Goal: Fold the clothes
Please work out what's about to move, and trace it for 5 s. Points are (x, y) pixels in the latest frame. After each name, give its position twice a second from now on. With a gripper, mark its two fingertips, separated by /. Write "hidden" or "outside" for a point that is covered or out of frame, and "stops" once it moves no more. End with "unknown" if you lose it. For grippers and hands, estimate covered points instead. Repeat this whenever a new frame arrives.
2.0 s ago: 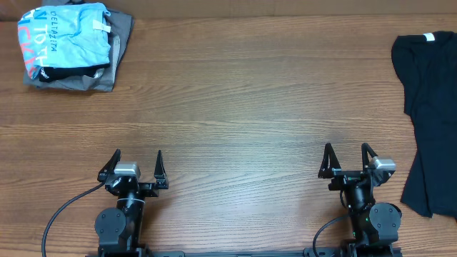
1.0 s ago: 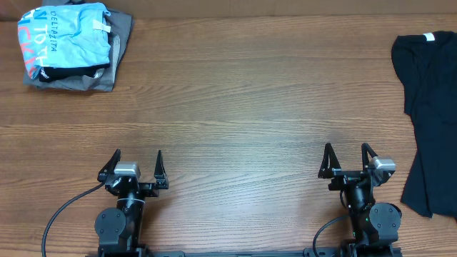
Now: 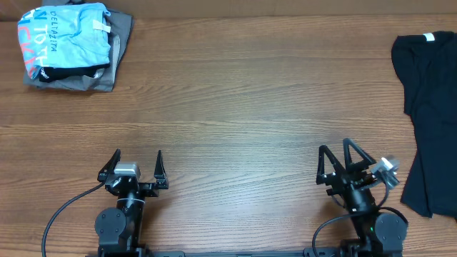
black t-shirt: (437, 120) (437, 120) (437, 120) (437, 120) (437, 120) (437, 120) (437, 120) (437, 120) (437, 120) (423, 118) (330, 114)
robot's right gripper: (322, 146)/(345, 140) (345, 120)/(377, 118) (410, 65)/(444, 88) (422, 82)/(448, 106) (429, 99)/(454, 121) (432, 104)/(447, 117) (436, 105)/(445, 112) (442, 105)/(444, 107) (441, 102)/(441, 102) (385, 55)/(385, 55) (251, 63)/(252, 63)

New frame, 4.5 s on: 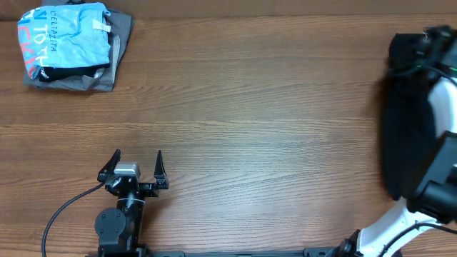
black t-shirt: (423, 118) (330, 114) (318, 112) (305, 110) (293, 109) (293, 109) (290, 109) (282, 110) (275, 111) stops
robot's right gripper: (385, 55)/(385, 55) (251, 63)/(252, 63) (194, 108)/(217, 103) (253, 75)/(278, 80) (226, 102)/(246, 104) (235, 107)/(235, 107) (191, 80)/(191, 80) (151, 109)/(171, 109) (254, 76)/(287, 85) (312, 100)/(342, 114) (264, 157)/(296, 157)

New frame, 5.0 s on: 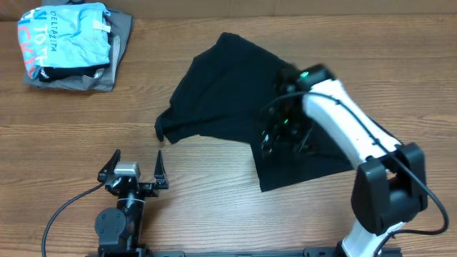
black t-shirt: (275, 111) (275, 111) (275, 111) (273, 111) (267, 109) (261, 107) stops
robot's left gripper: (119, 151)/(157, 150) (119, 151)/(157, 150) (119, 151)/(157, 150) (119, 151)/(157, 150) (119, 151)/(157, 150) (119, 151)/(157, 150) (119, 151)/(157, 150) (119, 151)/(157, 150) (122, 144)/(162, 147) (129, 123)/(167, 128) (154, 130)/(185, 126)
robot's right gripper: (264, 157)/(296, 157) (256, 181)/(278, 182) (255, 186)/(273, 188) (269, 186)/(270, 186) (315, 176)/(315, 176) (358, 147)/(358, 147) (350, 136)/(350, 136) (344, 140)/(344, 140) (342, 138)/(342, 138) (339, 134)/(339, 134) (338, 134)/(338, 134)

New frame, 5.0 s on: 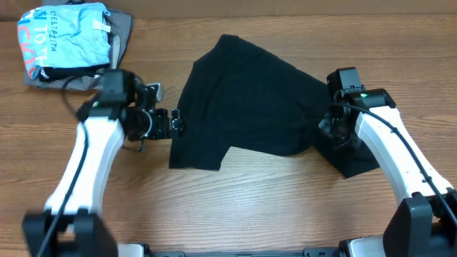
black t-shirt: (261, 107) (261, 107) (261, 107) (261, 107) (260, 108) (270, 99) (258, 91) (220, 103) (243, 103) (251, 93) (253, 86)
robot's left gripper: (154, 130)/(185, 126) (161, 151)/(190, 144) (159, 149)/(191, 152) (162, 148)/(185, 150) (175, 147)/(176, 147) (169, 77)/(169, 77) (131, 35)/(131, 35) (73, 40)/(73, 40) (94, 24)/(94, 24) (95, 25)/(96, 25) outside
robot's right gripper: (338, 134)/(338, 134) (339, 135)/(339, 135) (339, 135)/(339, 135) (339, 136)/(339, 136) (339, 136)/(339, 136) (339, 136)/(339, 136) (362, 94)/(362, 94) (421, 73)/(421, 73) (432, 64)/(432, 64) (431, 63)/(431, 63) (361, 7)/(361, 7)

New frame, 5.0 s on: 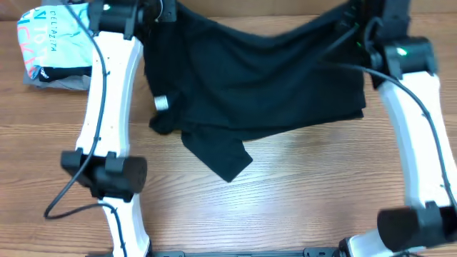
black t-shirt: (253, 86) (236, 14) (241, 46) (246, 77) (266, 96) (271, 109) (269, 114) (267, 120) stops
robot's left gripper: outside outside (148, 52)/(148, 51) (175, 90)/(176, 90) (200, 150)/(200, 150) (212, 186)/(212, 186) (206, 204)/(208, 204) (191, 197)/(229, 197) (175, 173)/(209, 166) (176, 163)/(210, 156) (176, 159)/(209, 152)
robot's right gripper: (361, 7)/(361, 7) outside (381, 51)/(381, 51) (365, 107)/(365, 107) (403, 112)/(403, 112) (425, 109)/(427, 111) (423, 114)/(428, 119) (404, 109)/(424, 129) (366, 146)/(385, 166) (357, 168)/(370, 184) (351, 175)/(357, 185)

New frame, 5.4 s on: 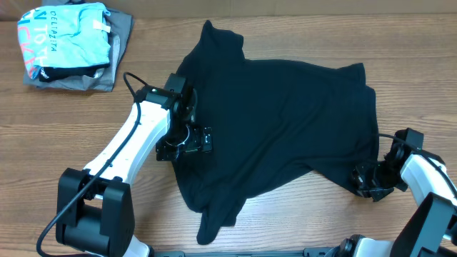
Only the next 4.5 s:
robot's left gripper: (176, 159)/(210, 152) (176, 159)/(210, 152) (175, 166)/(209, 159) (188, 217)/(222, 215) (188, 219)/(220, 218) (201, 213)/(205, 213) (202, 215)/(202, 215) (202, 214)/(203, 214) (203, 209)/(203, 209) (206, 196)/(207, 196)
robot's right gripper: (349, 179)/(354, 187) (363, 190)/(363, 190) (383, 179)/(385, 184) (376, 162)/(392, 189) (374, 162)/(390, 190) (373, 163)/(388, 189) (363, 176)/(378, 202) (360, 182)/(368, 199) (369, 189)/(369, 189) (397, 158)/(397, 158)

